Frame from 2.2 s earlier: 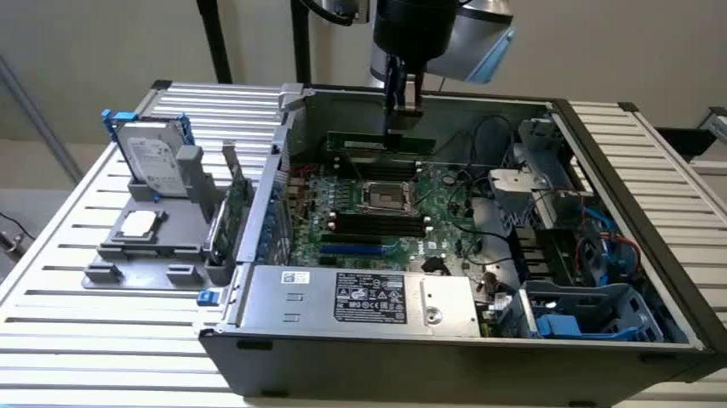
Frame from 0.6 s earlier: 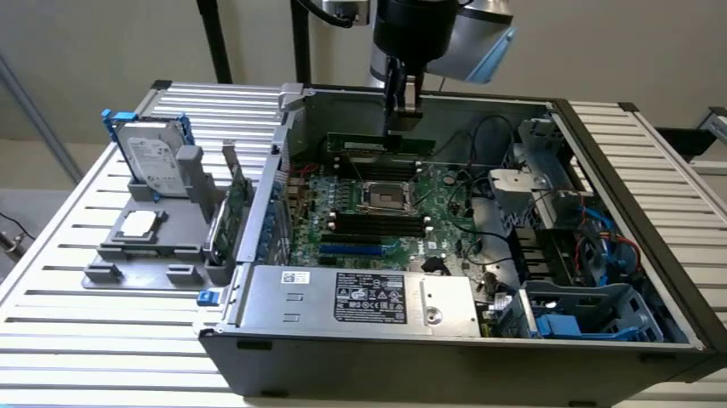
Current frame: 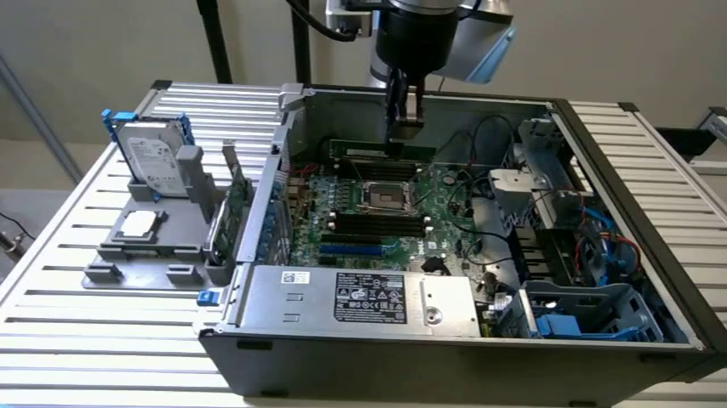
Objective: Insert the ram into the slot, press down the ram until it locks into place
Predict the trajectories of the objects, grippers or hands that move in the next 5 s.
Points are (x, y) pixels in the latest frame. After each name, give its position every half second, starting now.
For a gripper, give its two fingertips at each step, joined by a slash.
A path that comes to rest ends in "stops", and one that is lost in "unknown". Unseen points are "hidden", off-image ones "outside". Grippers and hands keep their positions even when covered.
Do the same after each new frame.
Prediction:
green RAM stick: (383, 152) (383, 157) (383, 162) (384, 169) (384, 174) (383, 179) (383, 184) (383, 189) (382, 196) (381, 202) (381, 208)
gripper: (391, 151)/(391, 152) (392, 156)/(392, 158) (392, 162)/(392, 163) (392, 167)/(392, 169) (391, 173)/(392, 174) (391, 178)/(391, 179) (390, 184)/(390, 186) (390, 191)/(390, 192) (389, 198)/(389, 200) (389, 204)/(389, 206) (388, 209)/(388, 210)

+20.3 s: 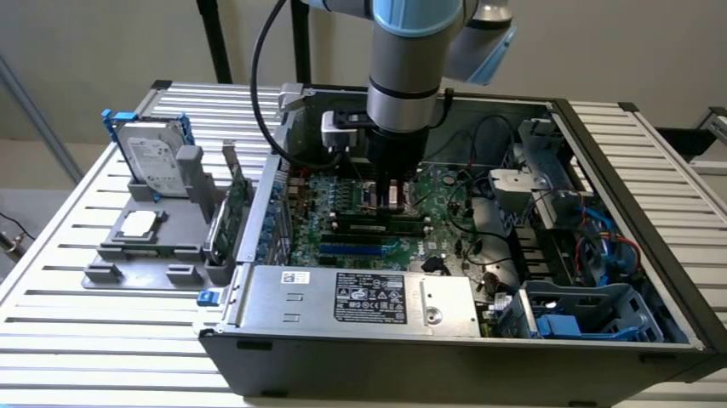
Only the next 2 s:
gripper: (380, 222)/(380, 222) (380, 221)/(380, 221) (381, 211)/(381, 211) (383, 202)/(383, 203) (383, 202)/(383, 202)

